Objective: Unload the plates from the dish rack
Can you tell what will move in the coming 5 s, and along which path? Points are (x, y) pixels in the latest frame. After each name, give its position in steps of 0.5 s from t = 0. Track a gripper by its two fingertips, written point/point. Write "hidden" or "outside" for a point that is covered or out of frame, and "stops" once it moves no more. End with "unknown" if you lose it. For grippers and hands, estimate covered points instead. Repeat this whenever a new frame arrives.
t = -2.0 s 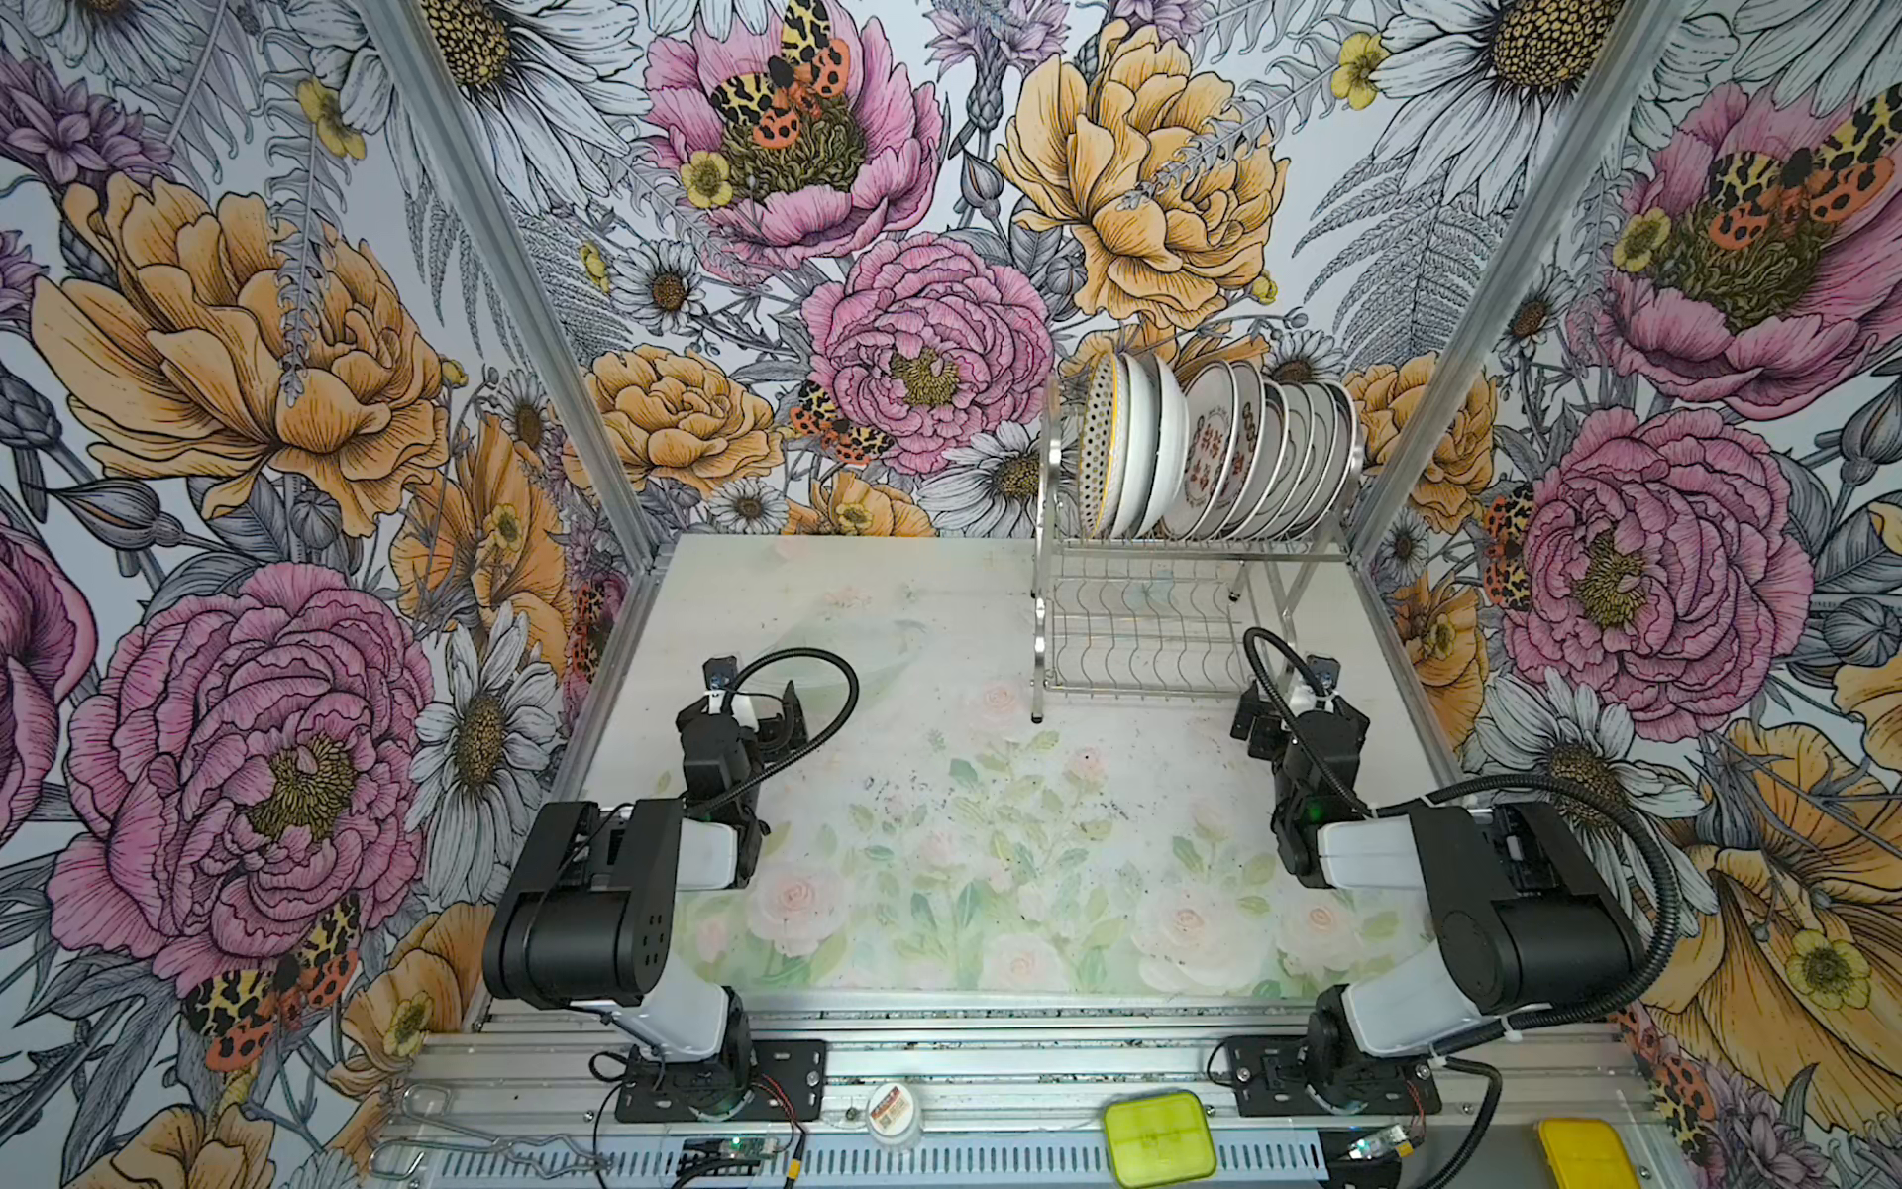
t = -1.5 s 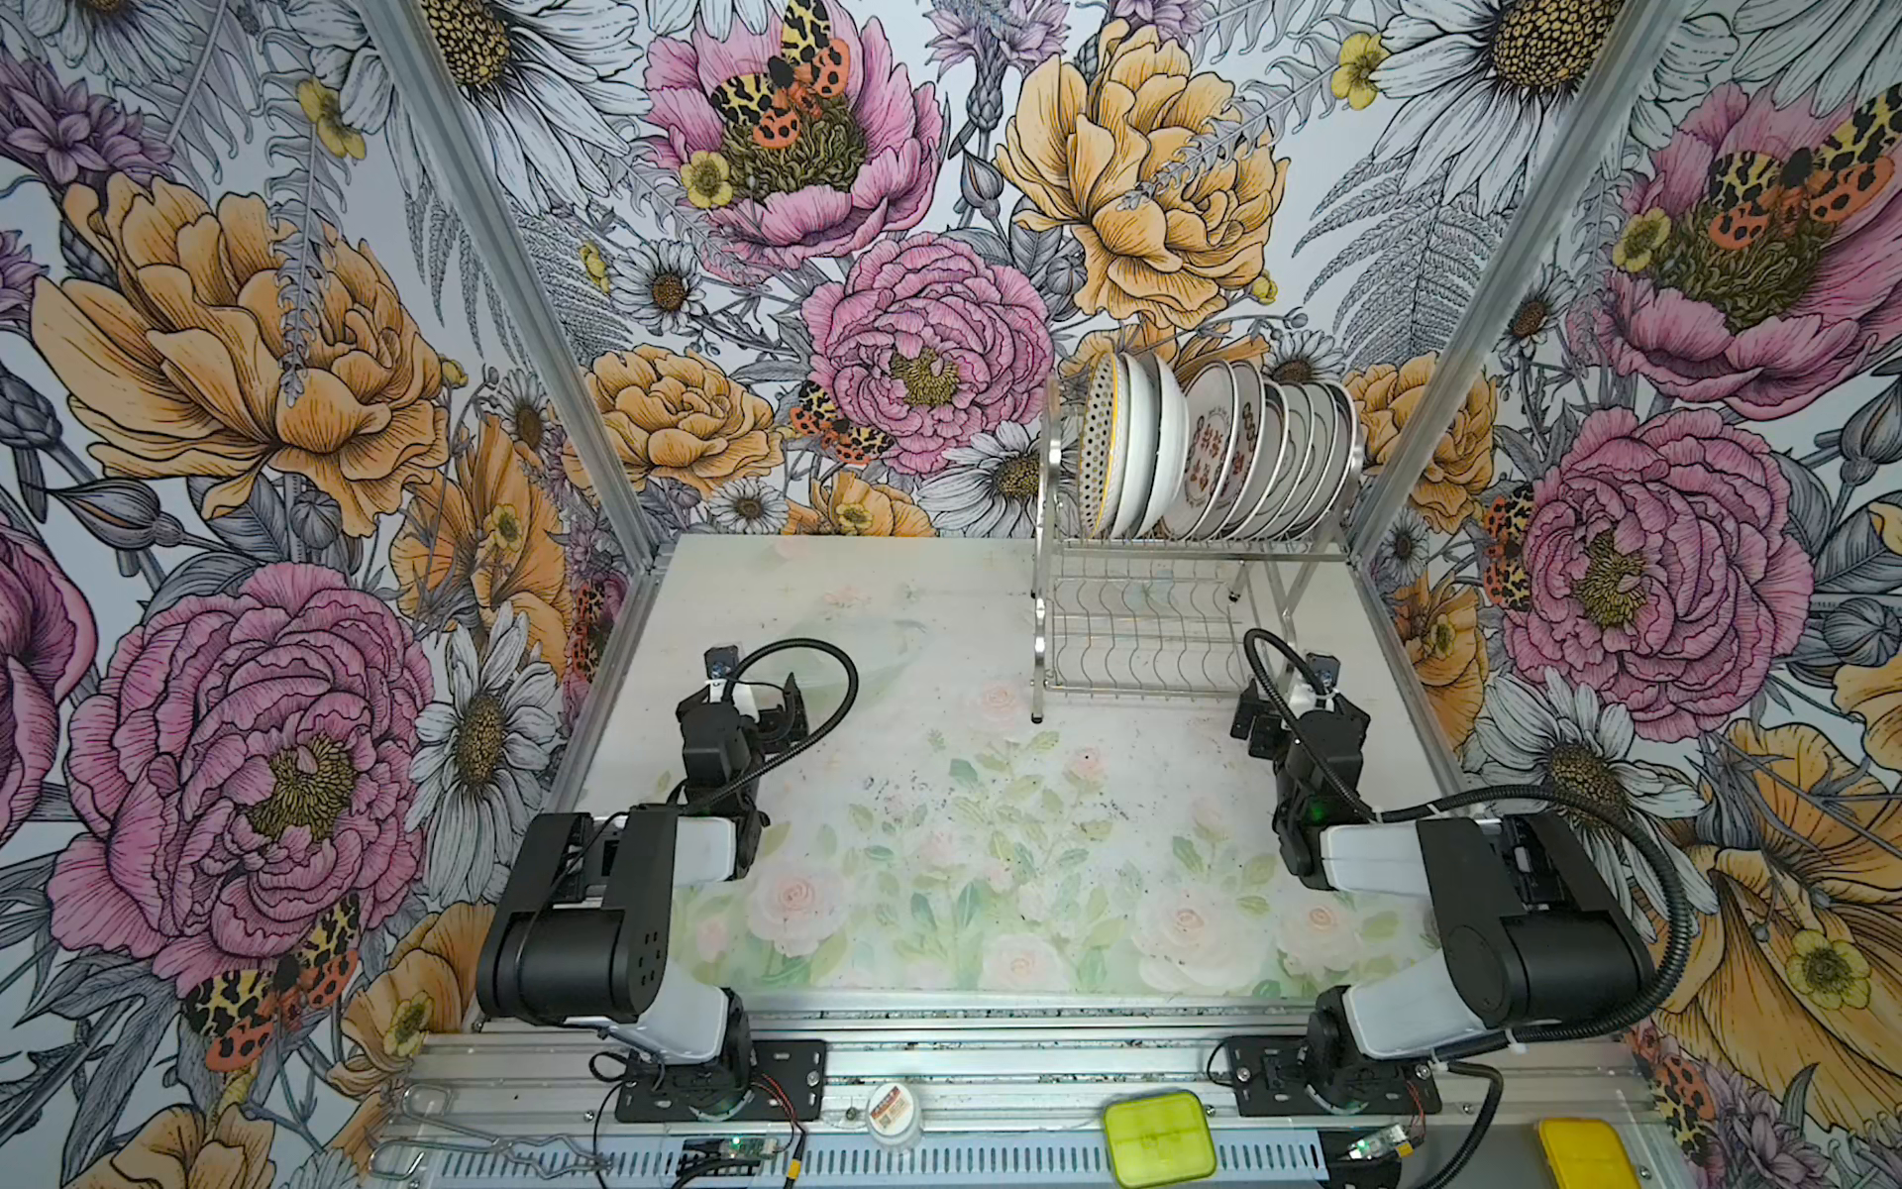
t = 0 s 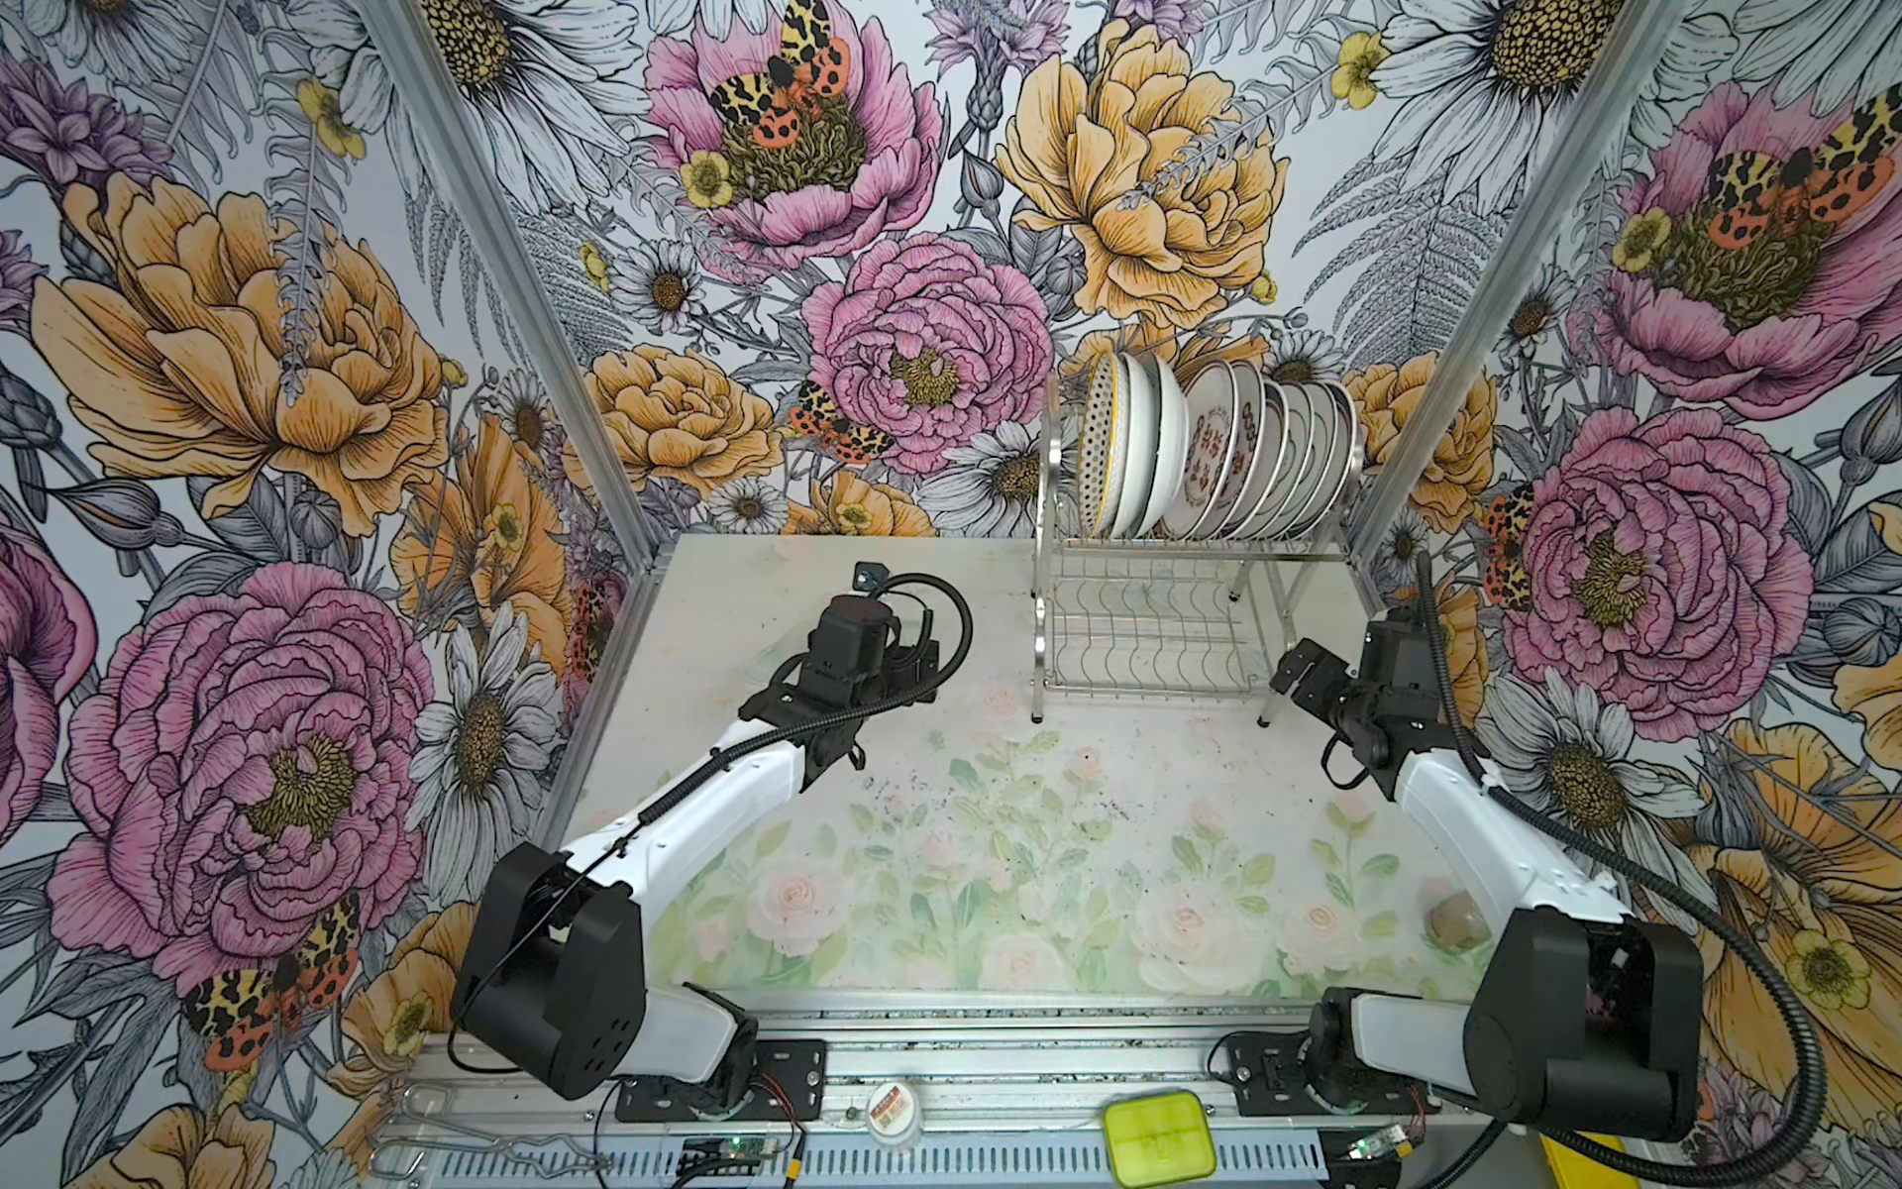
metal wire dish rack: (1186, 553) (1186, 553) (1186, 553) (1183, 552) (1169, 546) (1151, 540) (1147, 538) (1137, 540) (1115, 543) (1064, 554) (999, 570)
yellow-rimmed dotted plate: (1100, 443) (1101, 443) (1103, 443) (1101, 441) (1090, 431) (1073, 421) (1070, 419) (1057, 421) (1028, 426) (969, 443) (901, 468)
black-and-white patterned plate: (1129, 443) (1131, 443) (1132, 443) (1130, 441) (1116, 431) (1097, 421) (1094, 419) (1080, 421) (1052, 426) (994, 442) (927, 465)
left gripper: (895, 618)/(930, 609) (988, 631)/(1019, 628) (1030, 653)/(1055, 653) (1035, 656)/(1050, 656) (1021, 649)/(1032, 649) (1002, 637)/(1016, 636) (999, 609)/(1016, 607) (992, 586)/(1009, 586) (977, 598)/(993, 598) (936, 626)/(951, 626) (884, 663)/(899, 663)
right gripper: (1275, 681)/(1302, 642) (1270, 665)/(1296, 627) (1271, 648)/(1292, 619) (1267, 637)/(1282, 621) (1252, 631)/(1264, 620) (1234, 627)/(1246, 618) (1229, 627)/(1241, 618) (1219, 627)/(1230, 618) (1202, 627)/(1211, 618) (1156, 621)/(1165, 612) (1100, 610)/(1109, 601)

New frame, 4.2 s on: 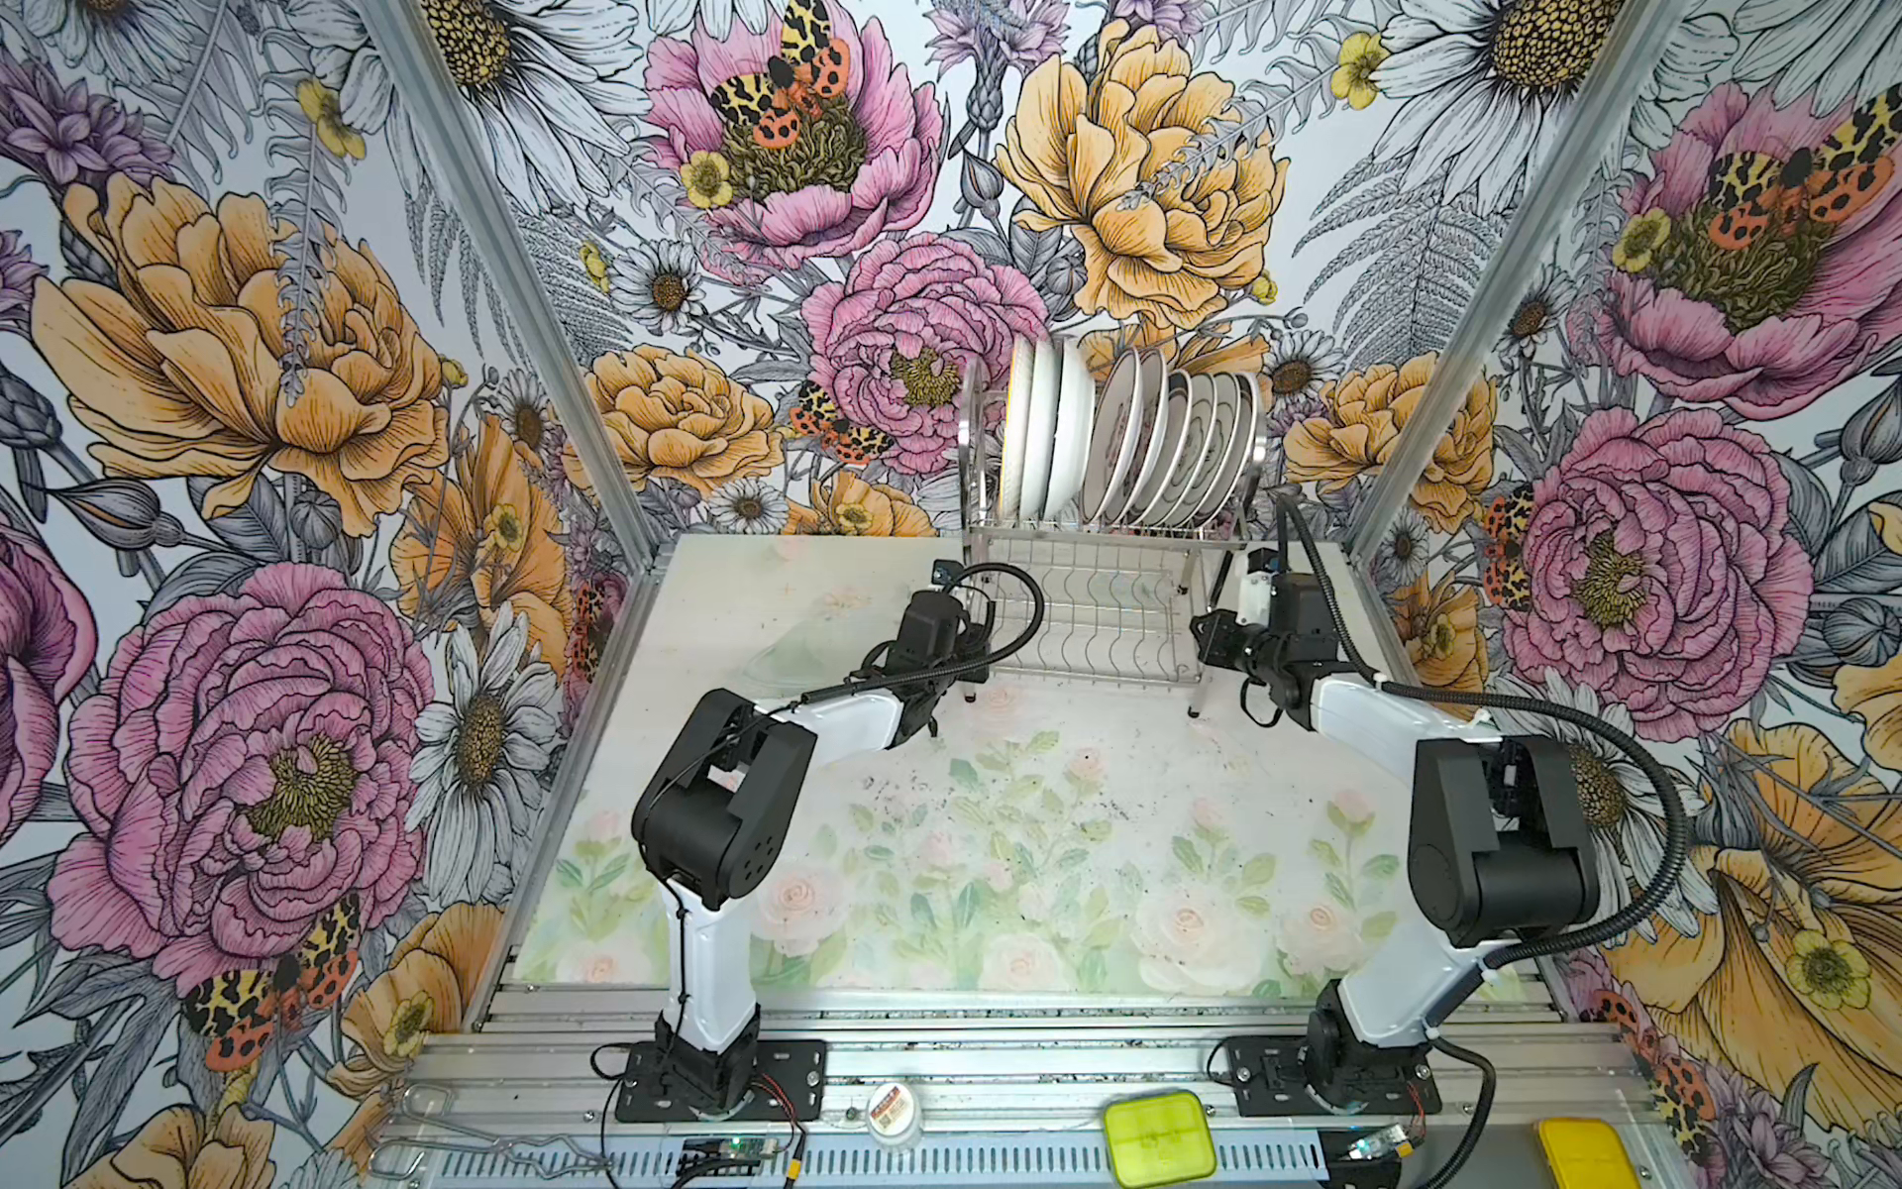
metal wire dish rack: (1106, 544) (1036, 561) (981, 573) (950, 580) (940, 586) (939, 596) stops
yellow-rimmed dotted plate: (1016, 428) (938, 454) (890, 478) (872, 495) (870, 505) (869, 515) stops
black-and-white patterned plate: (1040, 428) (964, 451) (915, 473) (896, 489) (892, 497) (890, 507) stops
left gripper: (972, 603)/(987, 603) (912, 642)/(927, 642) (874, 675)/(889, 675) (861, 697)/(876, 697) (871, 715)/(886, 715) (896, 735)/(912, 735) (902, 745)/(936, 745) (871, 755)/(918, 752) (834, 764)/(881, 756) (821, 740)/(868, 728) (792, 716)/(836, 704)
right gripper: (1195, 627)/(1204, 618) (1131, 617)/(1140, 608) (1090, 605)/(1098, 596) (1068, 595)/(1077, 586) (1059, 592)/(1068, 583) (1056, 592)/(1067, 581) (1065, 594)/(1086, 581) (1104, 602)/(1126, 621) (1107, 631)/(1138, 702) (999, 564)/(1048, 660) (868, 547)/(910, 633)

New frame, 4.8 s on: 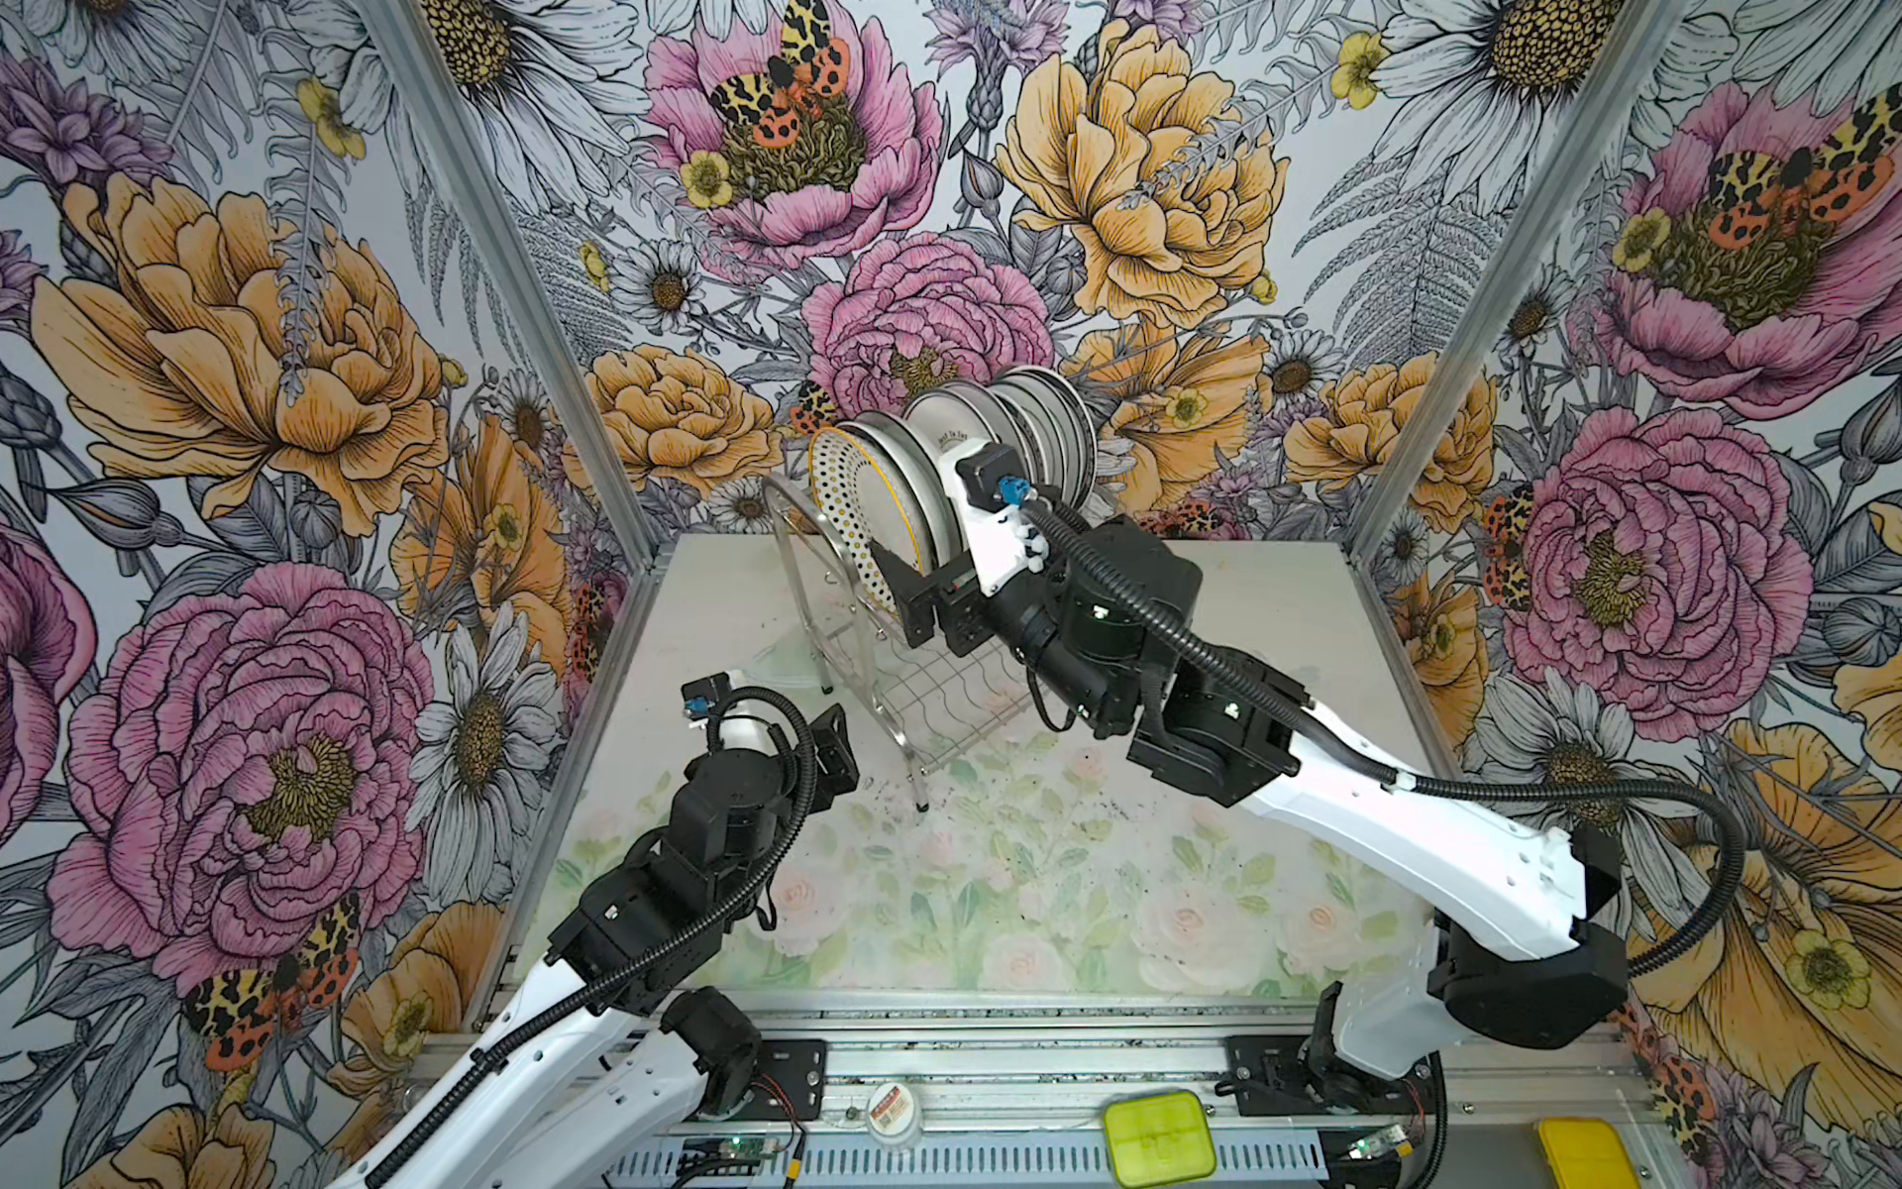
right gripper: (871, 544)/(912, 639) (864, 552)/(907, 623) (857, 560)/(901, 607) (859, 561)/(902, 593) (869, 558)/(908, 585) (876, 558)/(909, 579) (877, 563)/(898, 574) (891, 554)/(908, 566) stops

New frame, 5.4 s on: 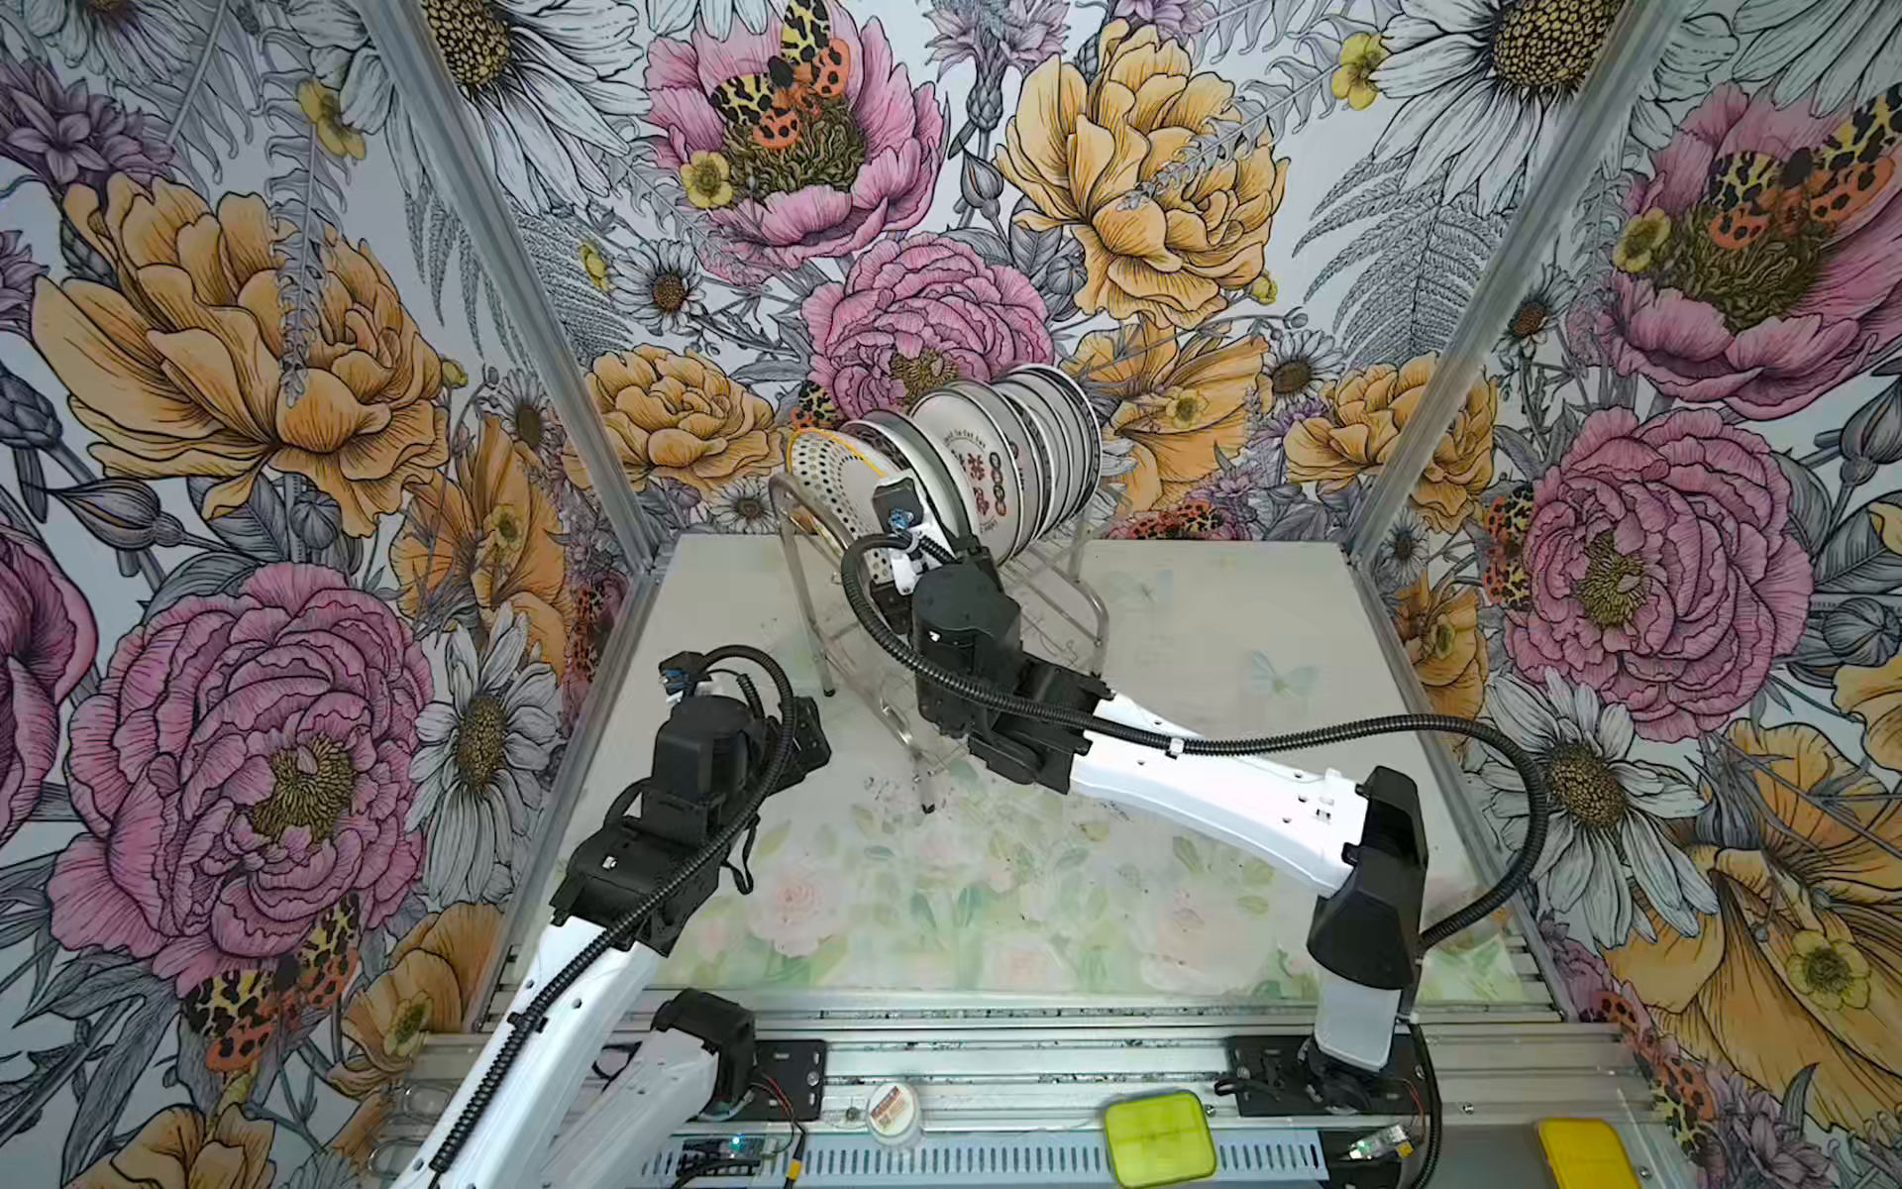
yellow-rimmed dotted plate: (853, 514) (853, 514) (856, 500) (859, 481) (877, 438) (912, 424) (1003, 445) (1133, 530) (1205, 647) (1192, 722) (1162, 757)
left gripper: (773, 707)/(814, 696) (779, 702)/(823, 693) (776, 695)/(820, 686) (776, 693)/(821, 684) (779, 691)/(823, 682) (787, 685)/(833, 677) (817, 686)/(865, 678) (875, 700)/(920, 694) (953, 727)/(991, 725) (1018, 745)/(1048, 751) (1059, 751)/(1081, 764)
right gripper: (903, 550)/(921, 559) (906, 550)/(924, 559) (911, 539)/(928, 548) (919, 527)/(937, 533) (937, 507)/(955, 510) (979, 499)/(997, 501) (1090, 492)/(1105, 498) (1233, 542)/(1246, 555) (1299, 658)/(1313, 669) (1276, 729)/(1290, 740) (1240, 761)/(1255, 770)

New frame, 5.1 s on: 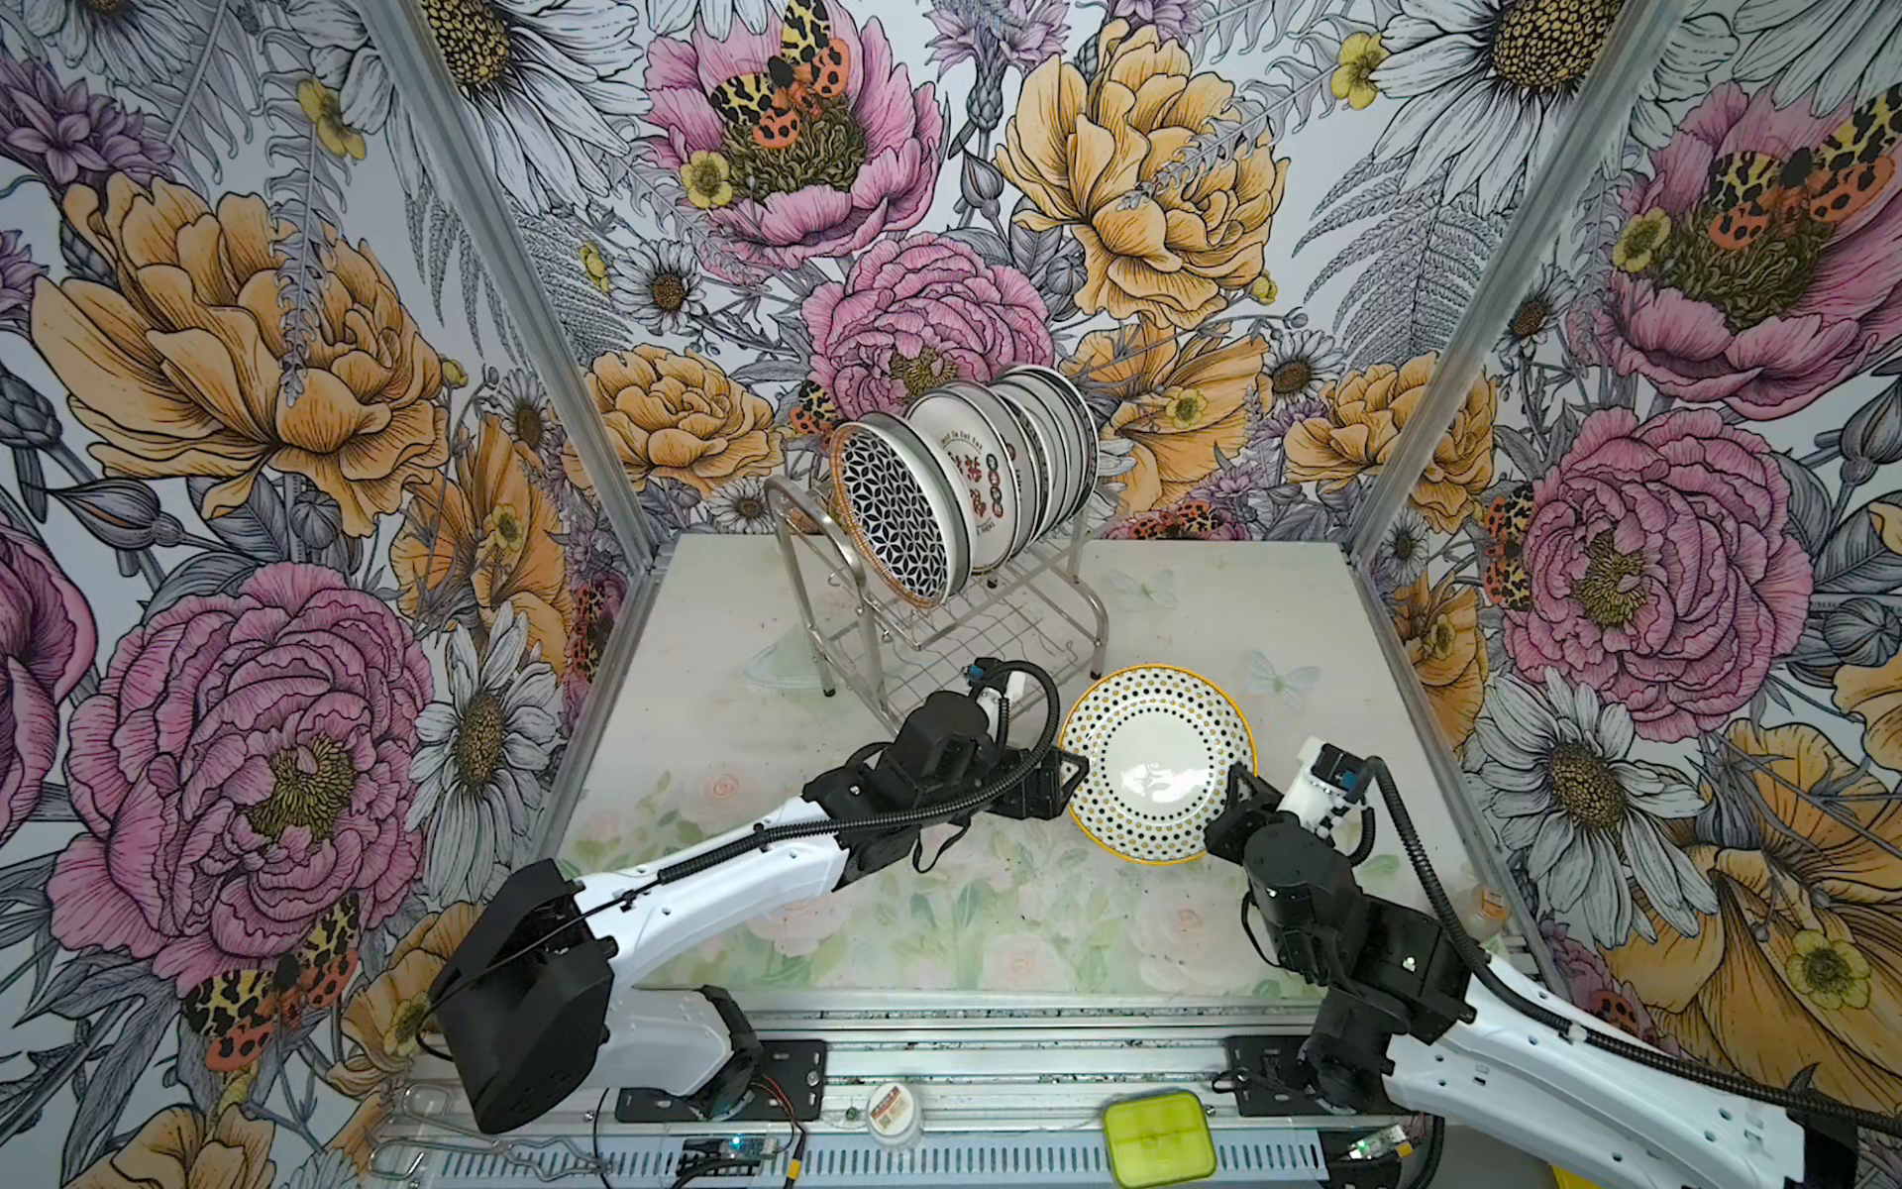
yellow-rimmed dotted plate: (1156, 764) (1147, 772) (1149, 769) (1162, 767) (1190, 767) (1215, 760) (1226, 736) (1229, 703) stops
left gripper: (1067, 752)/(1088, 767) (1068, 756)/(1087, 767) (1071, 761)/(1085, 770) (1079, 752)/(1091, 761) (1106, 746)/(1118, 754) (1139, 734)/(1151, 741) (1156, 706)/(1168, 715) (1165, 679)/(1177, 688) (1170, 669)/(1182, 678) (1169, 667)/(1185, 683) (1154, 680)/(1175, 703)
right gripper: (1233, 767)/(1248, 776) (1220, 775)/(1235, 784) (1220, 774)/(1235, 783) (1226, 777)/(1241, 784) (1227, 788)/(1250, 773) (1244, 794)/(1283, 750) (1272, 780)/(1328, 732) (1281, 775)/(1341, 727) (1286, 769)/(1348, 722) (1285, 763)/(1346, 714) (1250, 713)/(1292, 652)

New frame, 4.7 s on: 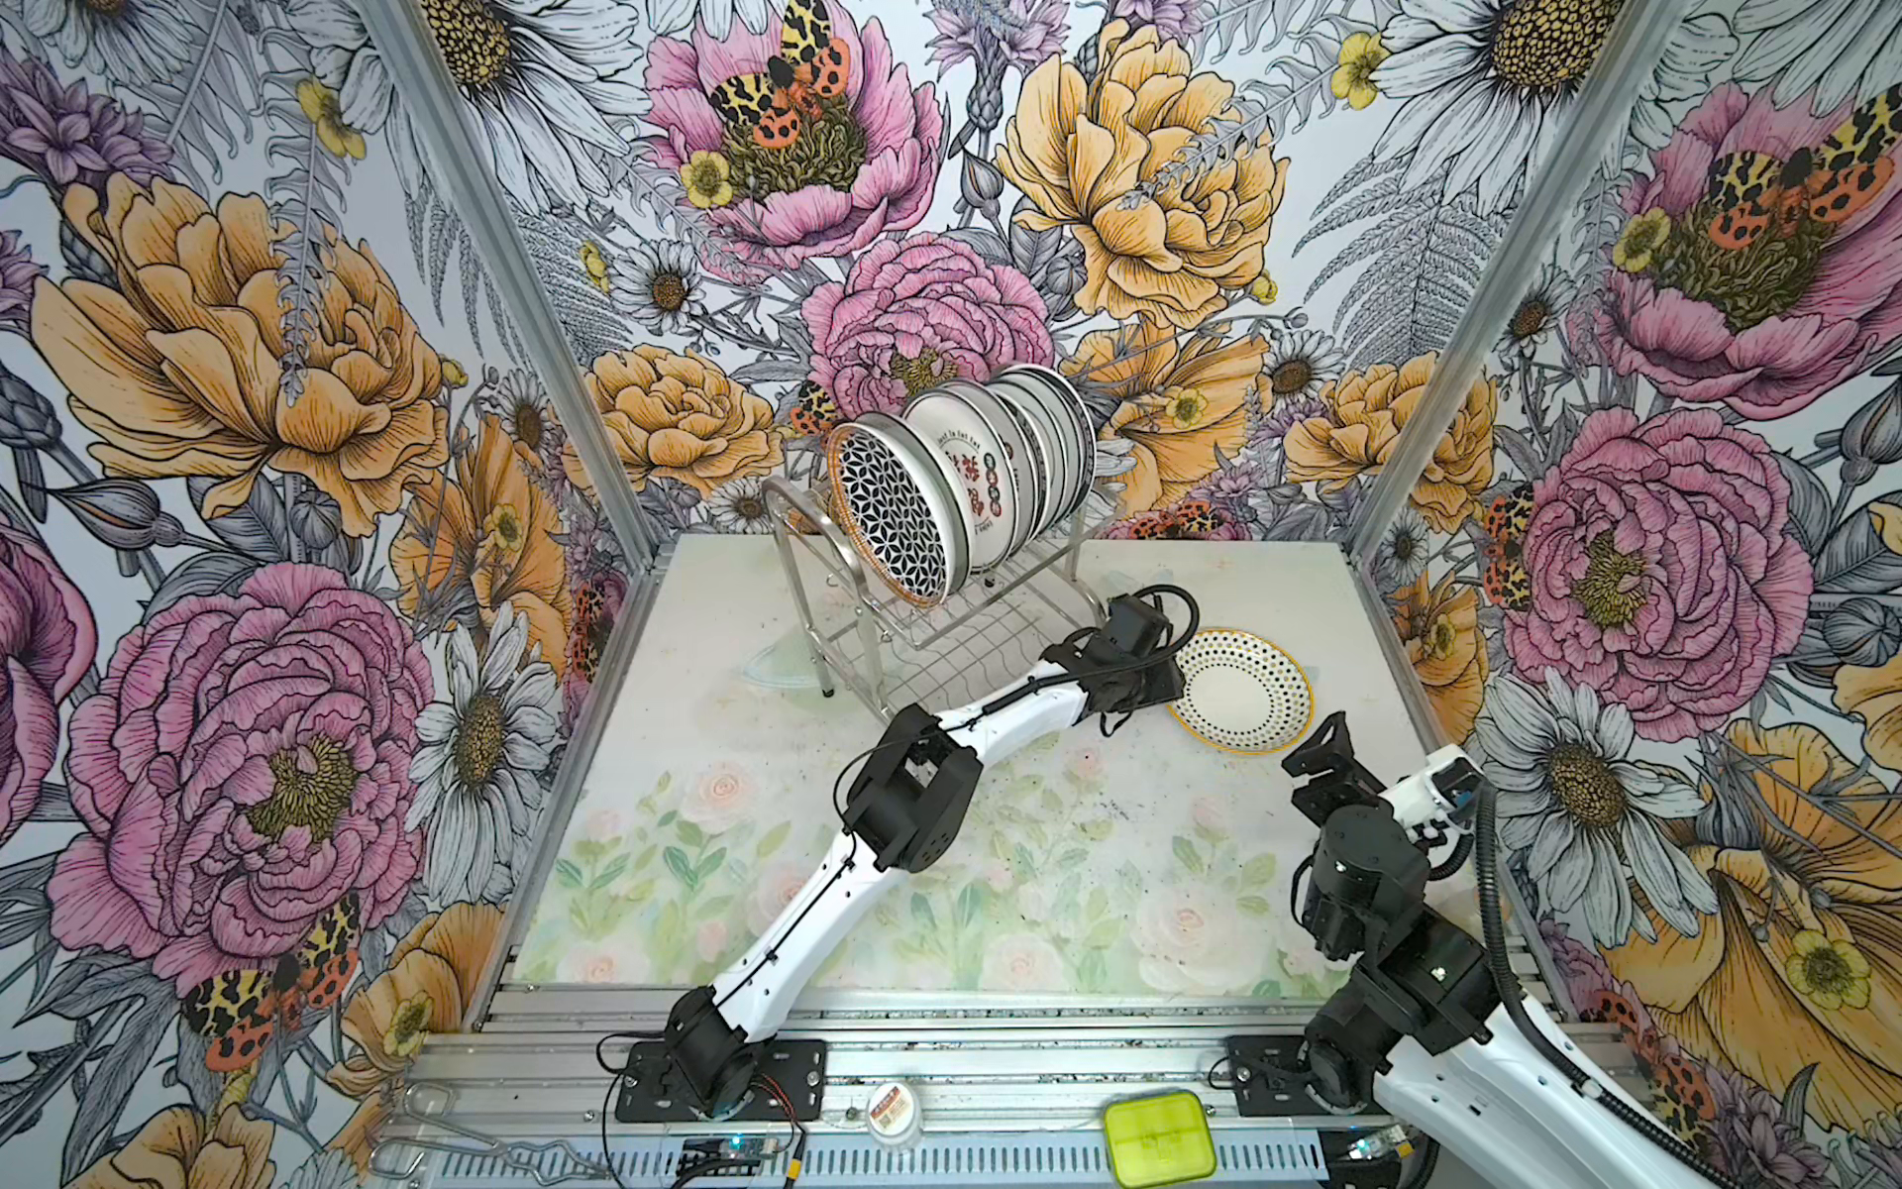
left gripper: (1168, 666)/(1186, 687) (1144, 690)/(1168, 713) (1028, 717)/(1064, 725) (894, 750)/(933, 750) (837, 737)/(880, 728) (822, 737)/(867, 728) (816, 734)/(861, 728) (811, 734)/(855, 725) (808, 731)/(852, 722) stops
right gripper: (1284, 761)/(1343, 710) (1227, 681)/(1257, 612) (1087, 646)/(1072, 561) (893, 620)/(903, 556) (869, 596)/(893, 543) (886, 563)/(925, 529) (890, 555)/(930, 529) (896, 548)/(929, 527) (901, 542)/(924, 534) (902, 549)/(920, 543) (898, 556)/(915, 553)

